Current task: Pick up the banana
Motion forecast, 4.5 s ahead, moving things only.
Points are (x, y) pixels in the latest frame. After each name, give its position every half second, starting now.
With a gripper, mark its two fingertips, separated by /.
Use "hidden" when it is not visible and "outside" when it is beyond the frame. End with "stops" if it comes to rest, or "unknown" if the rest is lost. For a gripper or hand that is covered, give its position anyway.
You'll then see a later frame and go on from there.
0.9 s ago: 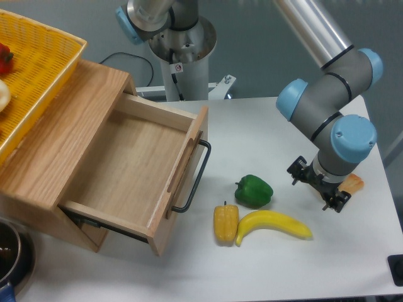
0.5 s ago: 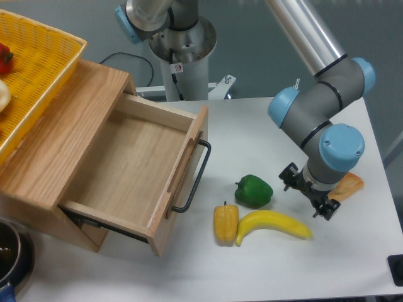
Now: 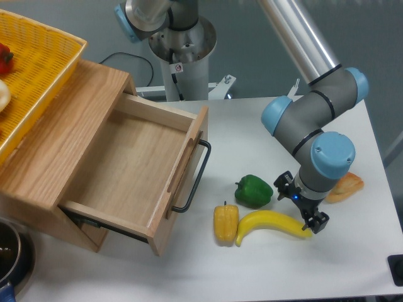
yellow banana: (272, 223) (272, 223) (272, 223) (272, 223) (272, 223) (272, 223) (272, 223) (274, 230) (278, 237) (283, 235)
gripper: (305, 227)/(283, 198) (300, 233)/(279, 204) (294, 237)/(274, 208) (292, 239)/(273, 209) (289, 239)/(277, 207) (294, 242)/(284, 210) (297, 240)/(288, 209) (295, 235)/(288, 215) (296, 232)/(291, 218) (304, 228)/(297, 215)

